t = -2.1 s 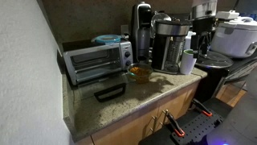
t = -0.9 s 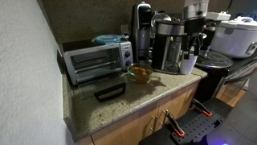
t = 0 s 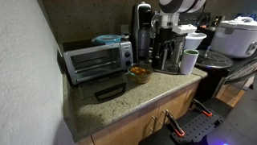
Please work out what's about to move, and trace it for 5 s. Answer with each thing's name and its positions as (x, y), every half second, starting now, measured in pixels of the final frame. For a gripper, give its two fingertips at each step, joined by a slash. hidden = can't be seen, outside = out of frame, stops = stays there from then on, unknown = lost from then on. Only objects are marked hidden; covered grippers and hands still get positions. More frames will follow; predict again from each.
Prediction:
gripper: (168, 59)/(158, 62) (158, 61)/(149, 65) (154, 62)/(145, 66) (152, 62)/(142, 65) (152, 63)/(142, 67) (149, 66)/(145, 68) (148, 67)/(146, 67) (149, 67)/(147, 68) (150, 64)/(148, 65) (152, 65)/(151, 65) (154, 68)/(152, 68)

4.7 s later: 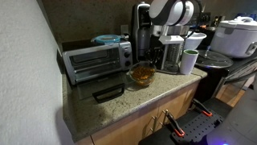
glass bowl of food: (143, 74) (144, 75) (146, 76) (149, 74) (150, 72) (145, 68) (139, 64) (131, 62) (121, 63) (112, 65) (106, 69)
gripper: (153, 66)/(151, 66) (155, 69)/(153, 69) (159, 70)/(158, 70) (166, 69)/(164, 69) (164, 67)/(162, 67) (160, 63)/(159, 62) (153, 59)/(151, 59) (146, 58)/(144, 57) (136, 59)/(135, 58) (127, 60)/(125, 60) (121, 65)/(119, 65)

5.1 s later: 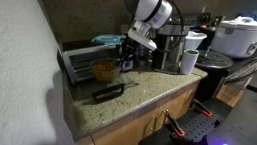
glass bowl of food: (105, 70) (105, 70) (103, 69) (98, 67) (96, 66) (96, 65) (93, 66) (89, 66) stops
gripper: (121, 66)/(119, 65) (120, 67)/(118, 67) (116, 67)/(115, 66) (112, 65)/(110, 65) (110, 65)/(108, 64) (109, 64)/(108, 63) (106, 65)/(104, 64) (103, 66)/(102, 65) stops

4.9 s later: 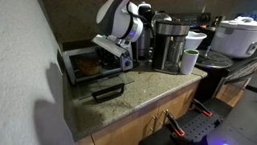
glass bowl of food: (88, 66) (89, 66) (92, 65) (95, 64) (99, 63) (100, 62) stops
gripper: (103, 66)/(101, 65) (104, 66)/(102, 65) (106, 64)/(104, 64) (108, 63)/(106, 62) (110, 61)/(108, 60) (110, 60)/(109, 59) (110, 58)/(109, 57) (110, 58)/(109, 57) (113, 62)/(105, 58) (116, 65)/(104, 59) (115, 65)/(103, 58)

